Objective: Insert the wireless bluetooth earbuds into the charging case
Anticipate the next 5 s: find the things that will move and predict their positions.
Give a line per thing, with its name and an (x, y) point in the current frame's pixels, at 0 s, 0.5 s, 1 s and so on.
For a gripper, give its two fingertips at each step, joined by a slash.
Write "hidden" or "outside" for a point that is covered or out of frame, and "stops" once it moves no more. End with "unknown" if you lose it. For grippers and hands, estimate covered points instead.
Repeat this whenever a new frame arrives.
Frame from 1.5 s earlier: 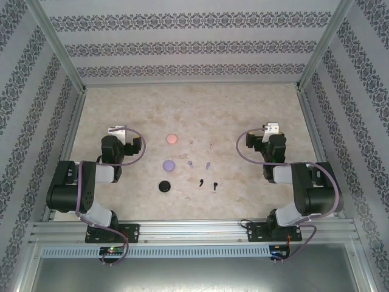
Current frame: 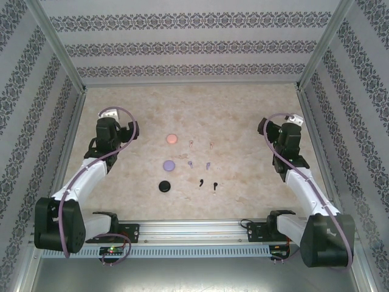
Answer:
black charging case: (165, 186) (165, 186) (165, 186) (165, 186) (165, 186) (165, 186) (165, 187) hidden hidden (184, 127) (183, 127)
robot's left gripper: (111, 127)/(133, 124) (115, 139)/(133, 128) (106, 135)/(122, 120) (98, 140)/(110, 122) (98, 140)/(110, 122) (99, 140)/(111, 122) (101, 141)/(112, 123) (110, 142)/(120, 124) (130, 141)/(140, 129) (161, 139)/(171, 135) (172, 131)/(179, 129)
robot's right gripper: (266, 120)/(286, 130) (206, 141)/(227, 141) (164, 171)/(183, 166) (159, 183)/(176, 177) (159, 187)/(174, 181) (159, 187)/(173, 183) (159, 188)/(170, 184) (163, 180)/(173, 177) (184, 131)/(194, 134) (182, 122)/(188, 129) (179, 123)/(184, 131)

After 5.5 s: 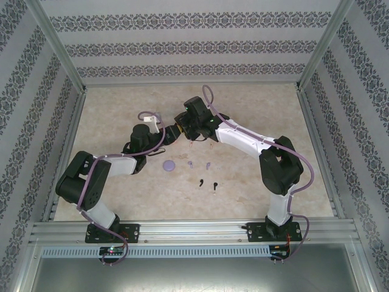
black charging case: (182, 127) (182, 126) (181, 124) (182, 122) (189, 125) (190, 125) (190, 125) (191, 125) (192, 125) (192, 124) (194, 121)
robot's left gripper: (176, 129)/(181, 128) (178, 128)/(181, 128) (179, 128)/(181, 128) (181, 125)/(183, 126) (188, 130)/(189, 130) (189, 129)/(190, 129) (189, 128)/(190, 129) (190, 128)/(191, 128) (192, 128)/(193, 129) stops
robot's right gripper: (178, 122)/(183, 130) (177, 121)/(182, 129) (177, 119)/(184, 131) (204, 117)/(216, 126) (196, 130)/(207, 130) (192, 127)/(202, 127) (204, 131)/(213, 133) (197, 129)/(204, 129) (195, 127)/(201, 128) (196, 126)/(198, 126) (197, 124)/(197, 124)

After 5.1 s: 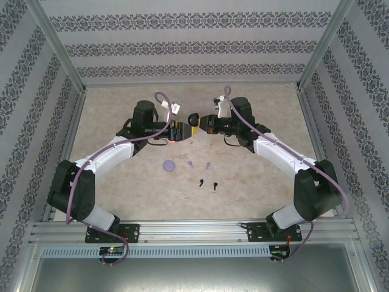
black charging case: (194, 120) (195, 127) (196, 134) (195, 134) (194, 132) (193, 133) (193, 134) (184, 131) (170, 125) (164, 118) (169, 117)
robot's left gripper: (190, 128)/(196, 131) (184, 119)/(192, 125) (189, 131)/(194, 134) (190, 136)/(194, 138) (192, 134)/(194, 135) (193, 134)/(194, 135) (193, 135)/(194, 136) (186, 133)/(187, 134) (170, 129)/(172, 130) (166, 121)/(168, 122) (171, 121)/(173, 122)
robot's right gripper: (198, 123)/(198, 123) (207, 126)/(207, 126) (203, 135)/(203, 135) (200, 131)/(200, 131) (198, 131)/(198, 131) (198, 132)/(198, 132) (198, 132)/(201, 130) (212, 134)/(222, 132) (208, 162)/(219, 163) (198, 171)/(209, 172) (199, 178)/(207, 178)

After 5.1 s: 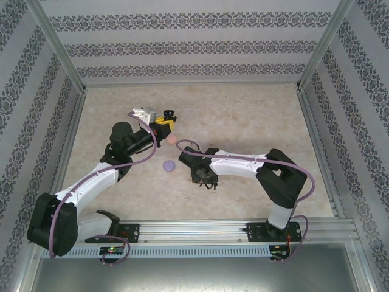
black charging case: (170, 117) (170, 117) (170, 116) (171, 118) (175, 122) (189, 121) (199, 112) (203, 109) (204, 109) stops
robot's left gripper: (170, 120)/(172, 121) (170, 120)/(172, 121) (170, 120)/(172, 121) (171, 120)/(173, 121) (173, 127)/(175, 129) (190, 125)/(191, 128) (199, 114)/(201, 117) (203, 112)/(205, 115) (205, 112)/(206, 115) stops
robot's right gripper: (199, 178)/(207, 179) (200, 179)/(206, 180) (200, 181)/(204, 181) (202, 177)/(204, 177) (217, 140)/(219, 140) (216, 107)/(217, 107) (210, 104)/(211, 103) (208, 107)/(209, 106) stops

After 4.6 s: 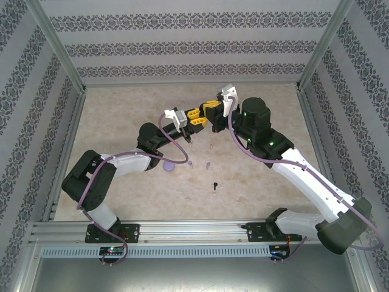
black charging case: (205, 110) (206, 111) (206, 111) (207, 111) (205, 108) (199, 109) (187, 112) (179, 112) (177, 109) stops
robot's left gripper: (206, 113)/(207, 116) (206, 114)/(208, 117) (207, 114)/(208, 117) (207, 115)/(208, 118) (207, 112)/(208, 115) (200, 113)/(202, 116) (184, 112)/(186, 114) (178, 115)/(181, 117) (178, 112)/(180, 114) stops
robot's right gripper: (205, 106)/(206, 105) (207, 108)/(208, 107) (207, 109)/(207, 108) (205, 111)/(208, 109) (199, 111)/(213, 105) (225, 111)/(240, 112) (215, 138)/(226, 140) (200, 141)/(208, 142) (194, 144)/(201, 144) stops

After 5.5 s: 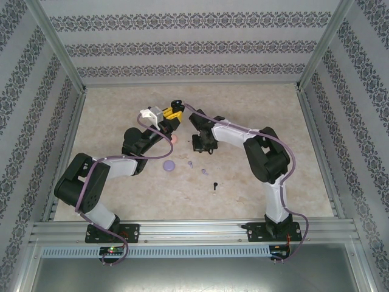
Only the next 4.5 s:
robot's right gripper: (200, 149)/(201, 149) (220, 157)/(221, 157) (230, 164)/(240, 166) (227, 167)/(238, 170) (216, 160)/(225, 162) (223, 155)/(233, 156) (223, 159)/(231, 160) (221, 167)/(231, 168) (222, 160)/(232, 161) (223, 166)/(231, 165)

